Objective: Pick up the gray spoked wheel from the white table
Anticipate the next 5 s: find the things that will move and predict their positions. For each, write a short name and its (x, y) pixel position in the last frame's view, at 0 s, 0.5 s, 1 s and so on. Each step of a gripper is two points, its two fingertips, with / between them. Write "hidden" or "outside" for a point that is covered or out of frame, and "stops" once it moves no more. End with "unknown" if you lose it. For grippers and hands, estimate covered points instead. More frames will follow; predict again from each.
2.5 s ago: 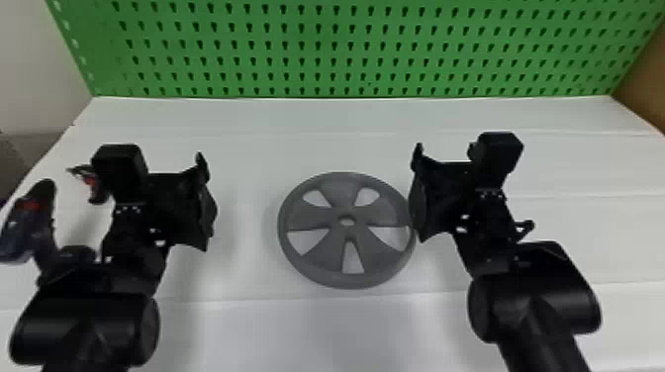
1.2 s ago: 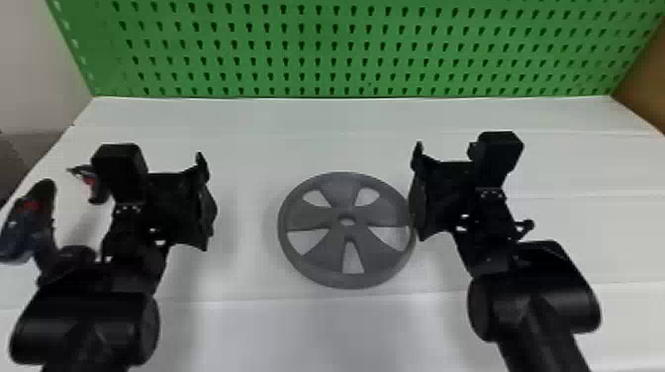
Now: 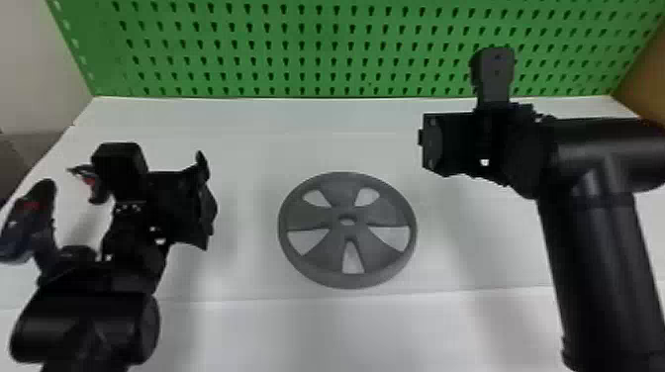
robot's left gripper: (145, 158)/(204, 156) (148, 155)/(207, 154) (154, 154)/(212, 154) (156, 153)/(215, 153) (158, 154)/(217, 155) stops
robot's right gripper: (423, 135)/(469, 133) (428, 160)/(474, 159) (424, 165)/(469, 163) (421, 176)/(465, 174) (426, 209)/(468, 208) (431, 217)/(473, 214) (431, 220)/(473, 216) (426, 235)/(466, 229) (413, 246)/(450, 235) (404, 253)/(440, 238) (402, 253)/(438, 238)

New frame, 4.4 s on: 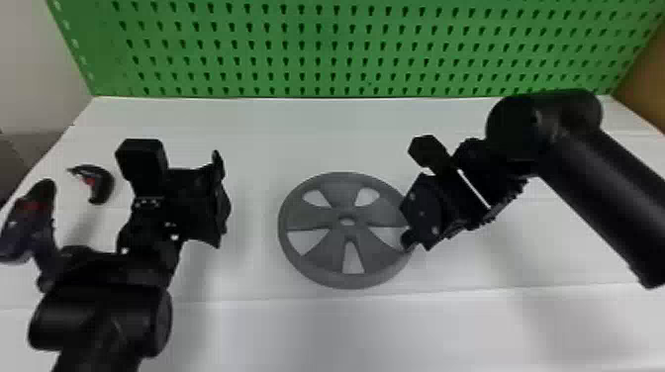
robot's right gripper: (406, 252)/(442, 237) (402, 253)/(438, 238) (403, 250)/(440, 237) (403, 254)/(441, 246) (402, 266)/(442, 263) (393, 241)/(435, 241) (394, 225)/(436, 232) (398, 227)/(441, 236) (394, 224)/(437, 232) (393, 225)/(435, 233) (393, 236)/(431, 244)

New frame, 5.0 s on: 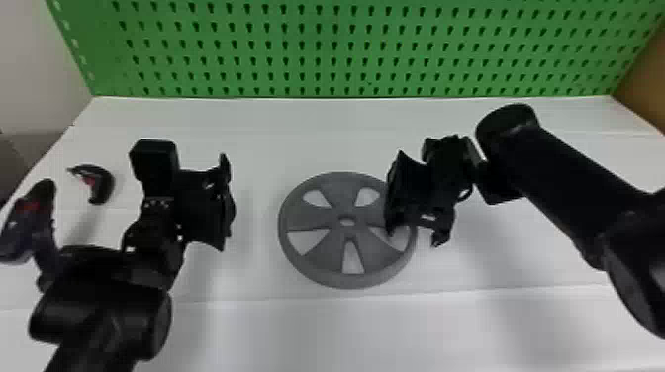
gray spoked wheel: (347, 229) (347, 229) (347, 229) (347, 229) (346, 230) (346, 230) (352, 212) (363, 169) (367, 123) (367, 106) (368, 113)
robot's left gripper: (168, 155)/(226, 159) (169, 155)/(226, 159) (170, 154)/(227, 158) (170, 154)/(227, 158) (170, 154)/(227, 158) (170, 153)/(227, 157) (168, 156)/(225, 159) (166, 157)/(223, 161) (157, 155)/(216, 158) (148, 152)/(208, 154) (145, 151)/(205, 152)
robot's right gripper: (393, 236)/(431, 244) (394, 240)/(432, 247) (394, 241)/(431, 249) (401, 239)/(422, 244) (410, 243)/(415, 244) (410, 241)/(415, 242) (416, 222)/(421, 223) (426, 180)/(430, 181) (428, 135)/(433, 136) (427, 121)/(431, 122) (430, 122)/(434, 123)

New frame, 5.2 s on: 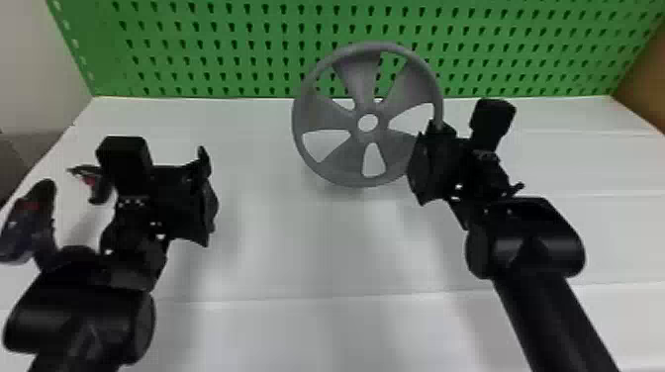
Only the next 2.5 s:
gray spoked wheel: (368, 115) (362, 119) (358, 122) (355, 124) (353, 131) (354, 132)
robot's right gripper: (431, 123)/(436, 123) (428, 125)/(433, 125) (424, 126)/(429, 126) (421, 126)/(425, 126) (418, 134)/(423, 134) (420, 135)/(424, 135)

